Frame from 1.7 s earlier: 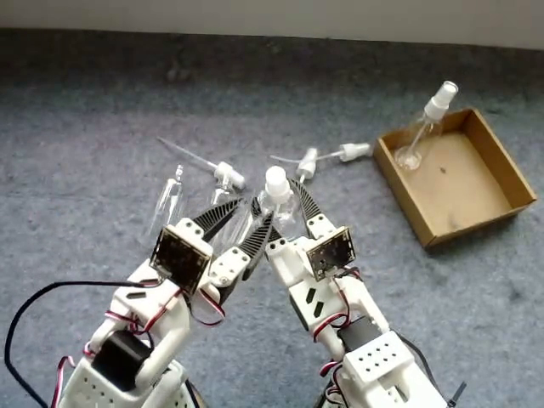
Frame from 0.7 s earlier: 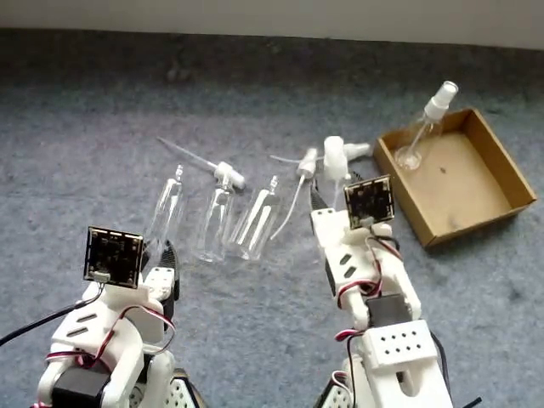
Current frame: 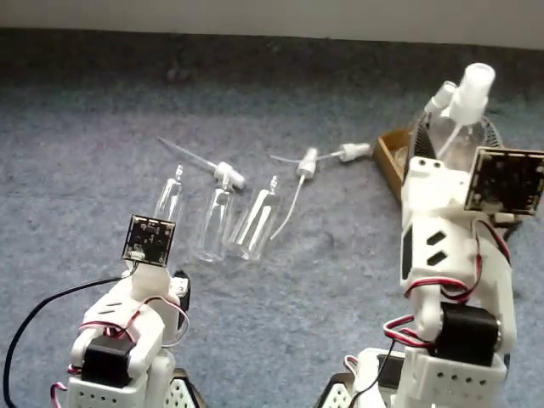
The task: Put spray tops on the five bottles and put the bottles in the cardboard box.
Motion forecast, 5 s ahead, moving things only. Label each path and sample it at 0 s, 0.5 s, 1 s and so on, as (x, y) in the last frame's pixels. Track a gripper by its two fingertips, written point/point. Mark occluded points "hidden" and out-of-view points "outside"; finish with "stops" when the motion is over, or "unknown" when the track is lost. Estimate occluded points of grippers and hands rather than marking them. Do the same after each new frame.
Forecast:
clear bottle with spray top: (459, 123) (479, 177) (481, 186) (513, 157) (521, 155) (520, 142) (505, 119) (491, 116) (484, 117) (479, 117) (474, 116)
right gripper: (422, 115)/(484, 116) (445, 154)/(514, 169) (454, 154)/(521, 175) (502, 124)/(538, 148) (516, 124)/(542, 149) (524, 112)/(542, 136) (498, 94)/(527, 114) (478, 94)/(511, 110) (472, 97)/(505, 111) (469, 100)/(501, 112) (464, 99)/(497, 111)

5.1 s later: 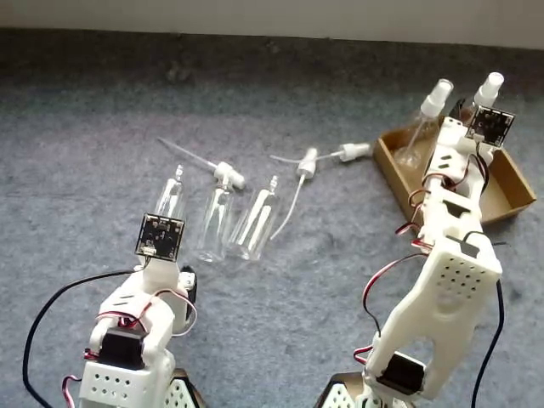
left gripper: (180, 268)/(187, 268) (180, 268)/(187, 268) (180, 268)/(187, 268) (180, 268)/(187, 268) (180, 268)/(187, 268) (180, 268)/(187, 268) (180, 268)/(187, 268) (157, 257)/(164, 257) stops
right gripper: (463, 99)/(496, 110) (462, 101)/(494, 113) (460, 106)/(497, 118) (460, 110)/(500, 122) (466, 106)/(508, 120) (480, 88)/(524, 103) (503, 73)/(542, 92) (398, 133)/(442, 133) (309, 173)/(349, 167) (248, 209)/(287, 201) (248, 225)/(287, 217)

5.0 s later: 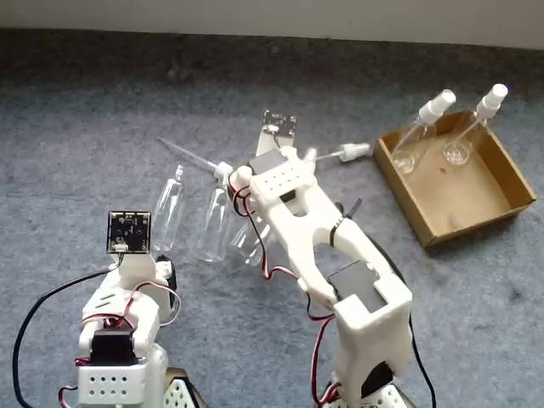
clear uncapped bottle: (259, 224) (274, 224) (275, 223) (279, 220) (308, 218) (347, 224) (359, 246) hidden hidden (344, 285) (341, 281)
right gripper: (248, 225)/(287, 217) (256, 231)/(290, 222) (256, 228)/(290, 220) (260, 220)/(295, 213) (287, 216)/(326, 204) (326, 224)/(366, 210) (337, 247)/(380, 233) (335, 276)/(373, 260) (331, 290)/(367, 273) (326, 291)/(361, 275) (323, 285)/(357, 269)

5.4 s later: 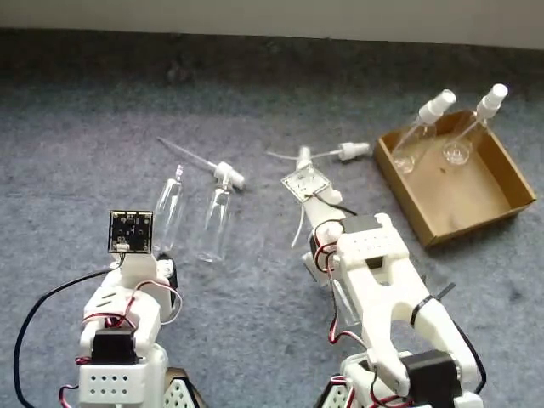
clear uncapped bottle: (339, 285) (339, 288) (338, 290) (338, 290) (339, 290) (354, 266) (369, 243) (367, 240) (365, 241) (372, 240) (379, 240)
left gripper: (157, 254)/(164, 254) (157, 254)/(164, 254) (157, 254)/(164, 254) (157, 254)/(164, 254) (157, 254)/(164, 254) (157, 253)/(167, 254) (157, 252)/(170, 254) (131, 245)/(152, 249) (105, 237)/(133, 242) (120, 217)/(148, 225) (161, 197)/(188, 206)
right gripper: (320, 285)/(354, 269) (320, 285)/(354, 269) (319, 285)/(353, 269) (319, 286)/(353, 271) (320, 287)/(354, 273) (329, 255)/(368, 244) (338, 222)/(382, 216) (337, 219)/(381, 212) (336, 218)/(379, 211) (346, 214)/(391, 212) (355, 214)/(400, 214)

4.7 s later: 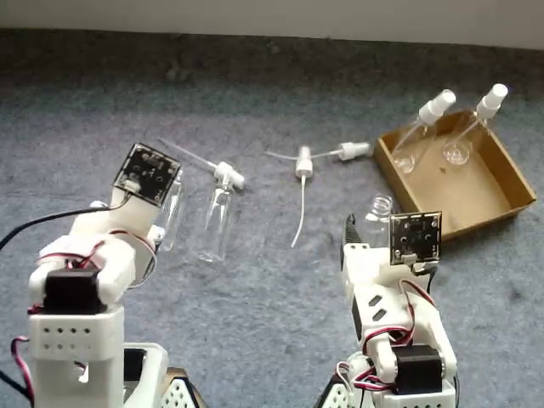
clear uncapped bottle: (376, 240) (381, 241) (383, 240) (390, 240) (390, 240) (390, 240) (389, 240) (388, 239) (387, 239) (385, 241) (383, 242)
white spray top with tube: (302, 195) (302, 195) (302, 195) (302, 195) (294, 191) (287, 188) (276, 185) (262, 184) (248, 182) (235, 222) (227, 252)
left gripper: (129, 208)/(156, 217) (183, 189)/(209, 199) (256, 168)/(281, 179) (283, 172)/(314, 188) (288, 169)/(311, 180) (294, 165)/(308, 173) (288, 163)/(300, 169) (275, 160)/(288, 167) (263, 158)/(277, 165) (251, 200)/(265, 209) (252, 243)/(264, 252)
right gripper: (351, 213)/(396, 212) (357, 215)/(402, 215) (365, 213)/(406, 216) (375, 213)/(415, 218) (375, 213)/(415, 218) (375, 213)/(415, 218) (374, 213)/(414, 217) (372, 213)/(413, 217) (371, 213)/(412, 217) (368, 216)/(408, 219) (366, 218)/(405, 221)

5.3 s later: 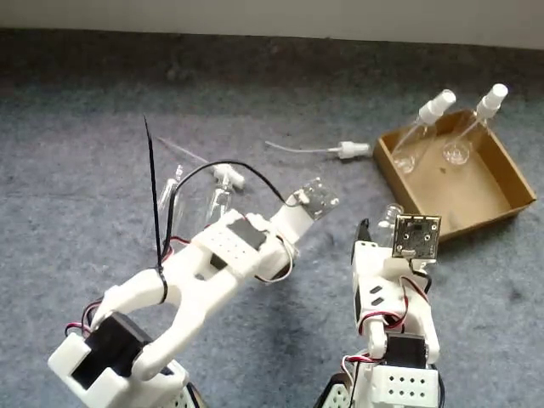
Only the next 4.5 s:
clear uncapped bottle: (383, 242) (383, 242) (383, 242) (383, 242) (383, 242) (383, 242) (369, 243) (351, 244) (330, 244) (315, 232)
white spray top with tube: hidden hidden (250, 279) (250, 279) (250, 276) (247, 273) (247, 250) (249, 223) (233, 183) (220, 144)
left gripper: (264, 258)/(275, 269) (264, 257)/(277, 271) (261, 252)/(282, 274) (262, 248)/(284, 270) (261, 250)/(280, 271) (263, 256)/(277, 270) (264, 227)/(279, 238) (264, 188)/(282, 199) (241, 140)/(265, 150) (216, 94)/(250, 101)
right gripper: (366, 218)/(405, 221) (366, 218)/(405, 221) (366, 218)/(405, 221) (366, 218)/(405, 221) (366, 218)/(405, 221) (366, 218)/(405, 221) (349, 220)/(388, 219) (328, 223)/(366, 216) (304, 225)/(340, 214) (286, 210)/(324, 196)

